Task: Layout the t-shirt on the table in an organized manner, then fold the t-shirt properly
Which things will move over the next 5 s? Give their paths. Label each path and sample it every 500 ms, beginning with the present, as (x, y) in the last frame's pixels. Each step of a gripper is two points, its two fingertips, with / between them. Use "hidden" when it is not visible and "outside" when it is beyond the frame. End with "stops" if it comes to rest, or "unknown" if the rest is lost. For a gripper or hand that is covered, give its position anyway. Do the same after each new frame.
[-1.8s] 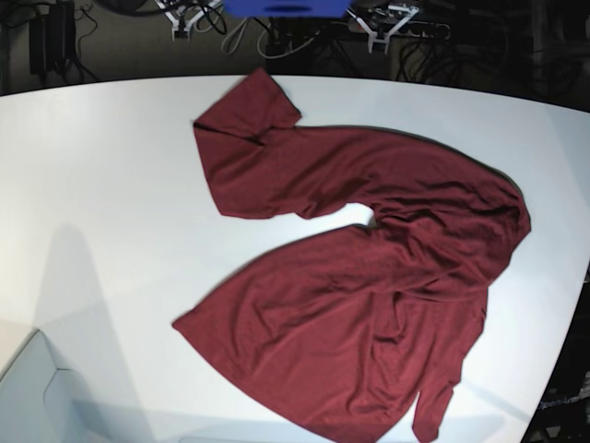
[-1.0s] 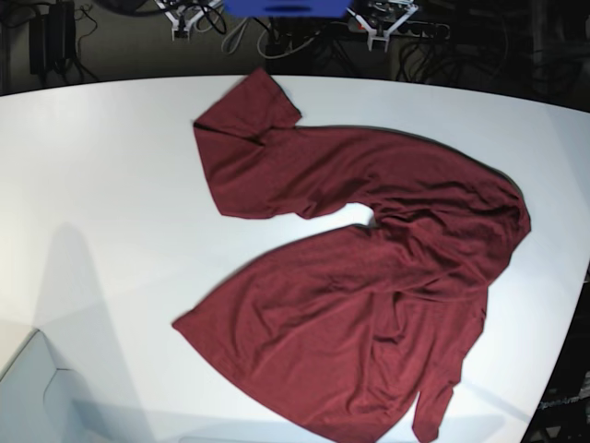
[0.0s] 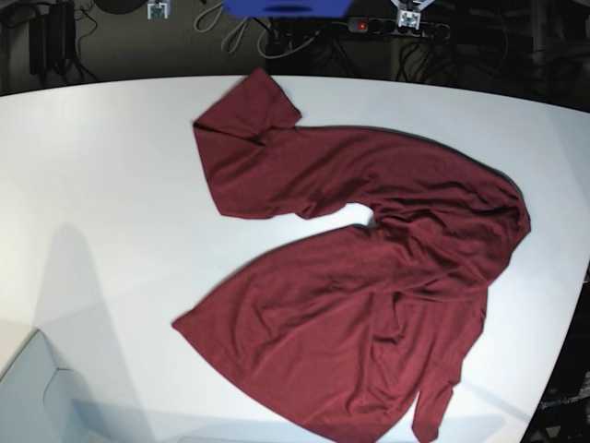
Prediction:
dark red long-sleeved t-shirt: (361, 261) (361, 261) (361, 261) (361, 261) (361, 261) (361, 261) (361, 262) (361, 265) (361, 267) (360, 277) (364, 294)
robot's left gripper: (397, 9)/(397, 9) (443, 66)/(442, 66) (492, 155)/(492, 155) (478, 201)/(478, 201) (524, 180)/(524, 180) (510, 210)/(510, 210) (502, 206)/(502, 206) (503, 206)/(502, 206) stops
robot's right gripper: outside (100, 34)/(99, 34) (78, 99)/(77, 98) (114, 123)/(113, 123) (217, 112)/(214, 112) (237, 105)/(219, 108) (261, 91)/(227, 97) (262, 99)/(241, 102) (173, 120)/(171, 120) (118, 175)/(116, 175) (88, 251)/(86, 251)

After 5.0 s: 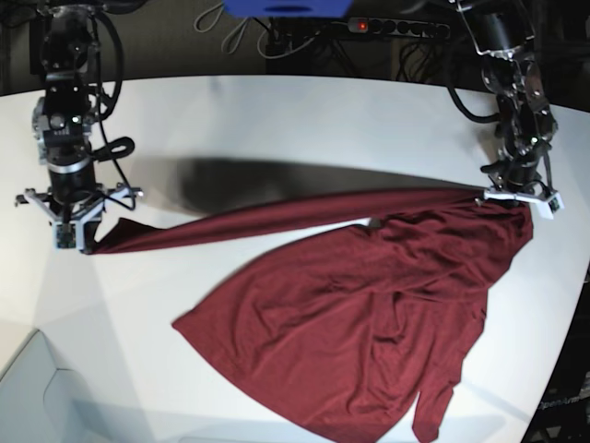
dark red long-sleeved t-shirt: (364, 294) (363, 290) (359, 285) (357, 282) (356, 281) (357, 281) (357, 281) (357, 281) (330, 273) (320, 265) (316, 260)
robot's left gripper: (506, 208)/(506, 209) (506, 208)/(506, 208) (505, 208)/(505, 208) (505, 206)/(505, 206) (522, 196)/(522, 196) (541, 198)/(540, 198) (519, 203)/(519, 203) (512, 194)/(512, 194) (516, 190)/(516, 190) (522, 244)/(522, 244) (510, 233)/(508, 236)
robot's right gripper: (88, 251)/(86, 251) (107, 205)/(105, 205) (106, 166)/(103, 166) (109, 161)/(85, 161) (102, 166)/(78, 164) (175, 252)/(150, 259) (188, 335)/(186, 335) (230, 313)/(229, 313) (172, 275)/(171, 275) (168, 213)/(167, 213) (163, 224)/(162, 225)

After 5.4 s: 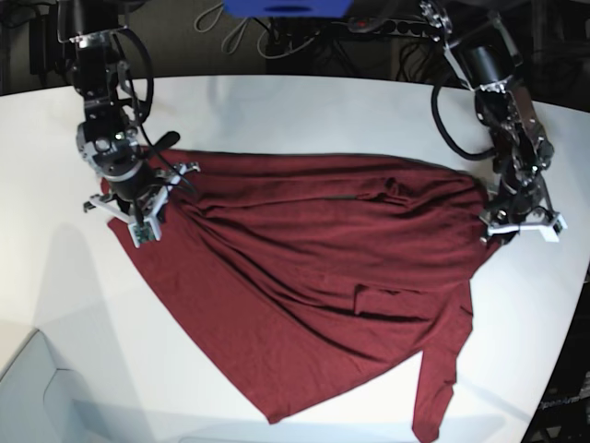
dark red long-sleeved t-shirt: (316, 260) (321, 255) (325, 250) (330, 245) (330, 243) (330, 242) (331, 242) (332, 243) (329, 240) (318, 233) (294, 226)
robot's left gripper: (513, 231)/(499, 246) (501, 245)/(500, 246) (551, 242)/(550, 243) (559, 176)/(558, 177) (533, 142)/(532, 143) (562, 155)/(552, 172) (540, 204)/(531, 221) (511, 223)/(502, 239) (541, 211)/(533, 226) (547, 213)/(538, 229) (552, 220)/(543, 236)
robot's right gripper: (162, 224)/(161, 225) (161, 221)/(160, 222) (160, 208)/(159, 209) (161, 208)/(160, 208) (161, 207)/(159, 207) (148, 211)/(133, 215) (163, 245)/(148, 248) (190, 261)/(174, 266) (163, 256)/(149, 260) (136, 234)/(122, 237) (99, 216)/(85, 218)

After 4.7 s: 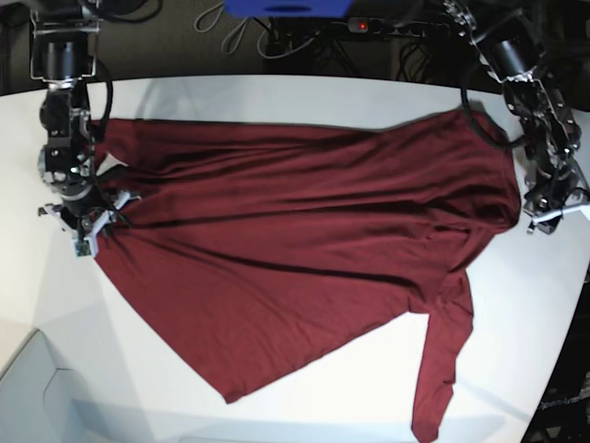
dark red long-sleeved t-shirt: (304, 229) (288, 224) (284, 224) (285, 218) (285, 214) (284, 214) (285, 216) (315, 224) (330, 232) stops
robot's left gripper: (555, 220)/(546, 236) (537, 229)/(527, 245) (472, 240)/(459, 253) (499, 211)/(487, 225) (516, 224)/(504, 239) (464, 257)/(449, 269) (464, 247)/(450, 260) (487, 216)/(473, 227) (464, 201)/(449, 211) (453, 239)/(435, 246) (454, 287)/(436, 296)
robot's right gripper: (111, 226)/(97, 228) (106, 246)/(91, 248) (187, 282)/(173, 286) (167, 271)/(153, 275) (136, 265)/(121, 268) (163, 203)/(147, 208) (166, 159)/(150, 163) (155, 241)/(141, 243) (208, 291)/(194, 296) (208, 323)/(193, 329) (250, 220)/(234, 226)

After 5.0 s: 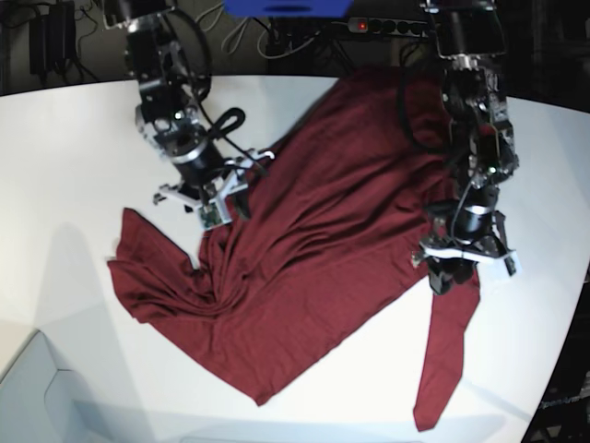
dark red long-sleeved t-shirt: (328, 233) (328, 232) (325, 232) (272, 240) (251, 248) (241, 254) (232, 260) (218, 264) (215, 259) stops
robot's left gripper: (454, 287)/(436, 296) (477, 289)/(459, 299) (498, 285)/(481, 295) (441, 300)/(422, 308) (330, 336)/(310, 341) (335, 319)/(314, 320) (391, 297)/(371, 298) (418, 256)/(399, 255) (369, 232)/(348, 227) (319, 327)/(298, 326) (299, 327)/(279, 326)
robot's right gripper: (250, 220)/(234, 226) (338, 154)/(322, 161) (330, 131)/(321, 136) (171, 181)/(162, 183) (125, 198)/(117, 198) (125, 200)/(116, 200) (111, 210)/(102, 211) (77, 234)/(69, 234) (68, 249)/(60, 248) (128, 189)/(118, 188) (171, 176)/(162, 176)

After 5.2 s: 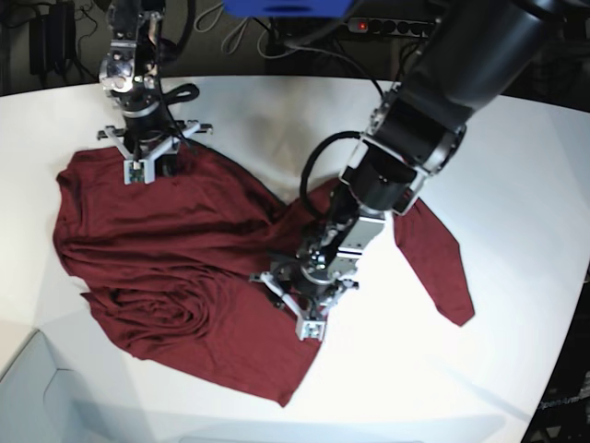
dark red long-sleeved t-shirt: (214, 257) (218, 264) (231, 270) (238, 265) (237, 259) (236, 258) (245, 253) (253, 248) (266, 243) (298, 239) (281, 242)
robot's left gripper: (296, 304)/(276, 302) (315, 290)/(295, 284) (358, 282)/(338, 279) (378, 237)/(358, 234) (394, 188)/(374, 184) (377, 305)/(356, 306) (320, 303)/(307, 298) (351, 289)/(350, 288) (435, 228)/(435, 228) (449, 264)/(448, 264) (366, 326)/(366, 326)
robot's right gripper: (172, 176)/(163, 176) (146, 187)/(137, 188) (98, 195)/(89, 195) (90, 208)/(82, 207) (76, 219)/(68, 218) (68, 237)/(59, 235) (93, 194)/(83, 193) (92, 191)/(83, 190) (69, 217)/(61, 216) (74, 221)/(65, 219) (98, 200)/(89, 198)

